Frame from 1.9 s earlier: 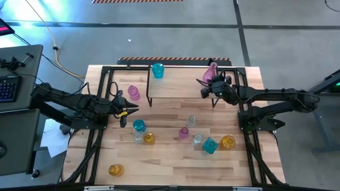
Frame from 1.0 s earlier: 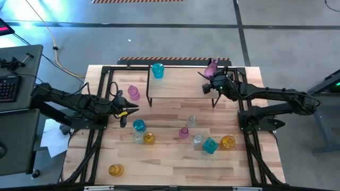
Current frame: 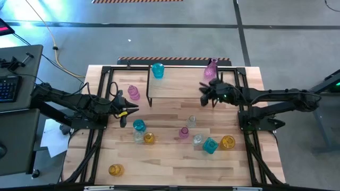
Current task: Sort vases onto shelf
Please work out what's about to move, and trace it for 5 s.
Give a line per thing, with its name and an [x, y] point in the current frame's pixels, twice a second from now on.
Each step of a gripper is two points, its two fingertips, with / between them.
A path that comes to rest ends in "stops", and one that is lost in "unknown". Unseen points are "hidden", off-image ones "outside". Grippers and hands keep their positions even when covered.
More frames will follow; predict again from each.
round clear glass vase: [192, 121] [192, 121] hidden hidden hidden hidden hidden hidden hidden [196, 103] hidden
robot's right gripper: [198, 90]/[198, 90] [188, 114]/[188, 114] [188, 123]/[188, 123] [196, 120]/[198, 113] [195, 120]/[197, 113] [192, 127]/[193, 120] [193, 126]/[194, 120] [195, 122]/[195, 122] [198, 117]/[198, 117] [202, 97]/[202, 97] [200, 87]/[200, 87]

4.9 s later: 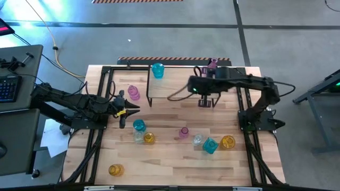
robot's left gripper: [140, 108]/[140, 111] [140, 108]/[140, 110] [140, 107]/[140, 110] [140, 107]/[140, 110] [140, 108]/[140, 110] [140, 108]/[140, 110] [140, 108]/[140, 110] [140, 108]/[140, 110] [140, 109]/[140, 112] [132, 102]/[133, 104] [130, 98]/[131, 101]
robot's right gripper: [200, 88]/[200, 88] [202, 81]/[202, 81] [200, 80]/[200, 80] [198, 81]/[198, 80] [194, 80]/[194, 78] [192, 78]/[192, 76] [192, 79]/[192, 76] [191, 74]/[192, 69] [201, 84]/[201, 84] [204, 86]/[204, 86] [198, 89]/[198, 89]

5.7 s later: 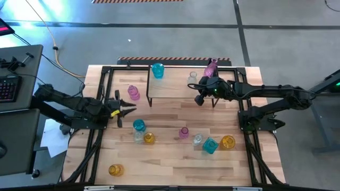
round clear glass vase: [192, 79] [192, 79] [192, 79] [191, 78] [189, 76] [187, 74] [186, 74] [187, 73] [188, 71] stops
robot's left gripper: [137, 105]/[137, 108] [134, 83]/[135, 86] [136, 93]/[136, 96] stops
robot's right gripper: [194, 86]/[194, 86] [194, 87]/[194, 87] [194, 86]/[194, 86] [195, 83]/[195, 83] [190, 81]/[190, 81] [190, 78]/[190, 78] [184, 85]/[184, 85] [184, 81]/[184, 81] [186, 77]/[186, 77] [186, 75]/[186, 75] [184, 80]/[184, 80]

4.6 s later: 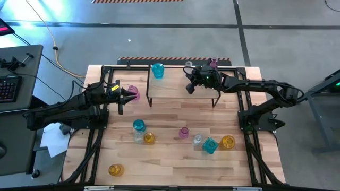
robot's left gripper: [137, 94]/[137, 97] [137, 94]/[137, 97] [137, 97]/[137, 100] [139, 111]/[139, 113] [154, 123]/[153, 126] [163, 124]/[162, 127] [155, 122]/[154, 128] [138, 136]/[136, 145] [138, 135]/[137, 144] [139, 136]/[138, 145] [140, 138]/[140, 142]
robot's right gripper: [186, 76]/[186, 76] [183, 82]/[183, 82] [179, 106]/[179, 106] [189, 112]/[189, 112] [193, 109]/[193, 109] [200, 111]/[200, 111] [202, 115]/[202, 115] [203, 113]/[203, 113] [205, 113]/[205, 113] [208, 114]/[208, 114] [208, 114]/[208, 114]

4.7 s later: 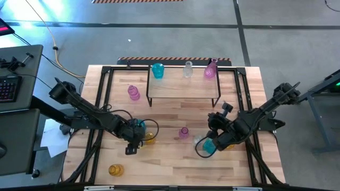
square clear glass vase: hidden hidden hidden [143, 134] [152, 119] [169, 96] [178, 88] [182, 86] [184, 86] stops
small amber glass vase: [150, 138] [150, 138] [152, 138] [155, 138] stops
robot's left gripper: [139, 136]/[139, 145] [140, 140]/[140, 141] [138, 142]/[138, 142] [141, 135]/[141, 135] [152, 112]/[152, 112] [170, 92]/[170, 92] [180, 86]/[180, 86] [182, 83]/[182, 84] [181, 86]/[181, 86] [183, 84]/[183, 86] [185, 83]/[185, 84]
robot's right gripper: [209, 114]/[209, 114] [208, 114]/[208, 114] [209, 114]/[209, 114] [209, 115]/[209, 115] [209, 116]/[209, 116] [210, 115]/[211, 115] [212, 117]/[212, 117] [215, 119]/[215, 119] stops

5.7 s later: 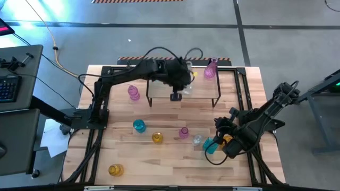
robot's left gripper: [186, 86]/[185, 88] [181, 100]/[181, 101] [161, 90]/[161, 90] [178, 103]/[178, 103] [191, 103]/[191, 103] [192, 95]/[192, 95] [191, 90]/[191, 90] [191, 88]/[191, 88] [191, 87]/[191, 87] [193, 89]/[193, 89] [191, 93]/[191, 93]
robot's right gripper: [215, 119]/[215, 119] [219, 121]/[219, 121] [219, 118]/[219, 118] [214, 112]/[214, 112] [212, 109]/[212, 109] stops

